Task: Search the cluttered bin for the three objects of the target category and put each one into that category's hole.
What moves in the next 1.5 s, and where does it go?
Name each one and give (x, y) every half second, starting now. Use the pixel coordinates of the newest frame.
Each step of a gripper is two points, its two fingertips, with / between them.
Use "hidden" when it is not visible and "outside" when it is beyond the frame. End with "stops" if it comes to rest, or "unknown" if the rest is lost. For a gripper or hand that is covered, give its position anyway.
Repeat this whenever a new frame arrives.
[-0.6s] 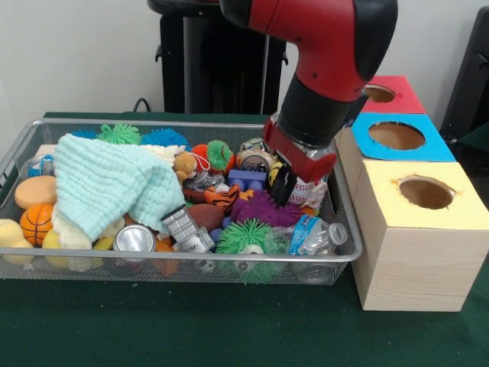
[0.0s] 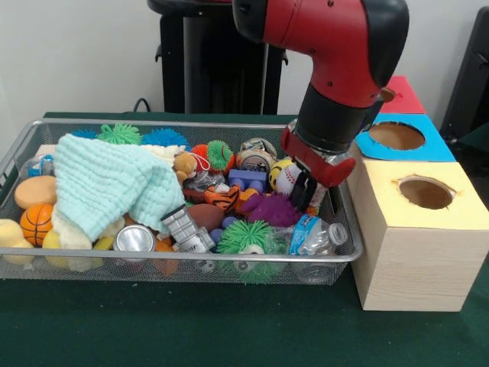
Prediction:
gripper: (293, 204)/(293, 204) (302, 188)/(302, 188) (272, 194)/(272, 194) (268, 216)/(249, 198)

